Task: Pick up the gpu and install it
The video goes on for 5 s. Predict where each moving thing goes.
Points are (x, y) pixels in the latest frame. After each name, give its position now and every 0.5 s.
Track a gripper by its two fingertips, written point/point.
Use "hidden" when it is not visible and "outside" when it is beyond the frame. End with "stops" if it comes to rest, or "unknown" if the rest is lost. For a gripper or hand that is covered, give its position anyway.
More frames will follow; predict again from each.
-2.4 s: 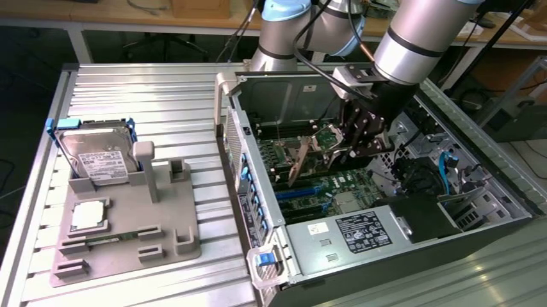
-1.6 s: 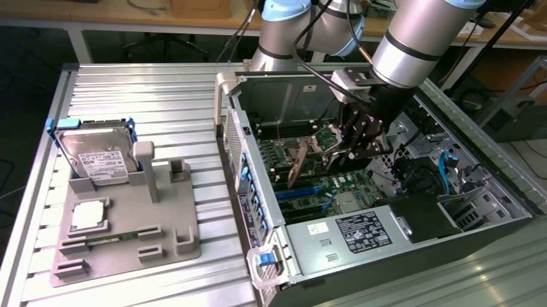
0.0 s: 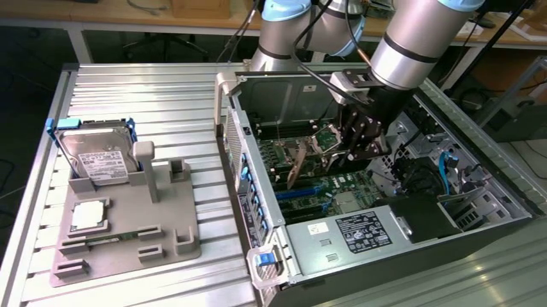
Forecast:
black graphics card: (345, 165) (332, 170) (319, 175) (313, 179) (312, 181) (311, 183) stops
robot gripper: (344, 165)/(342, 160) (331, 170)/(330, 166) (319, 175)/(318, 171) (313, 179)/(312, 175) (312, 181)/(311, 177) (311, 183)/(310, 178) stops

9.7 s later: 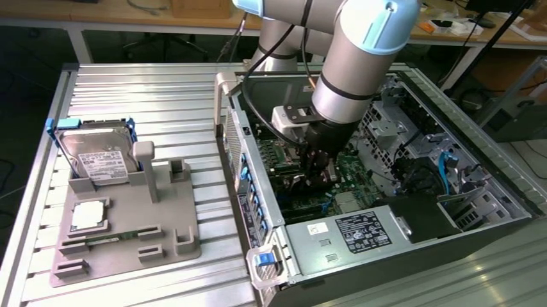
robot gripper: (306, 186)/(305, 182) (306, 186)/(305, 182) (306, 187)/(305, 183) (305, 188)/(305, 183) (305, 188)/(304, 184) (305, 188)/(304, 184) (305, 190)/(304, 182) (306, 190)/(303, 178) (307, 187)/(303, 173) (308, 183)/(304, 169) (308, 180)/(304, 165)

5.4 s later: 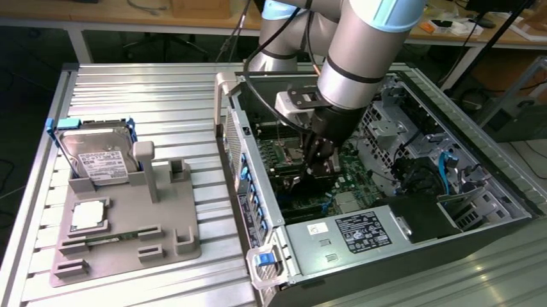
robot gripper: (309, 177)/(304, 163) (309, 177)/(304, 163) (309, 177)/(304, 163) (309, 177)/(304, 163) (309, 177)/(304, 163) (305, 177)/(301, 163) (300, 177)/(297, 162) (295, 177)/(292, 162) (291, 177)/(288, 162) stops

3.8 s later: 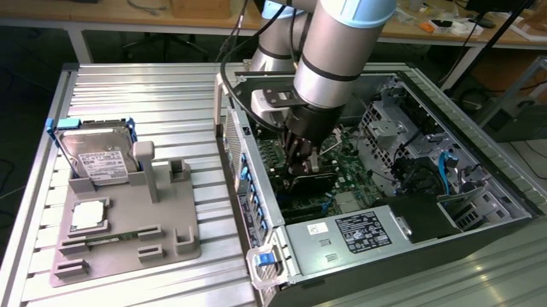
robot gripper: (291, 177)/(289, 162) (290, 177)/(288, 163) (289, 178)/(287, 164) (288, 179)/(286, 164) (288, 179)/(285, 165) (289, 177)/(286, 162) (288, 174)/(286, 160) (285, 175)/(283, 160) (282, 175)/(279, 160) (279, 174)/(277, 160) (277, 173)/(275, 159)

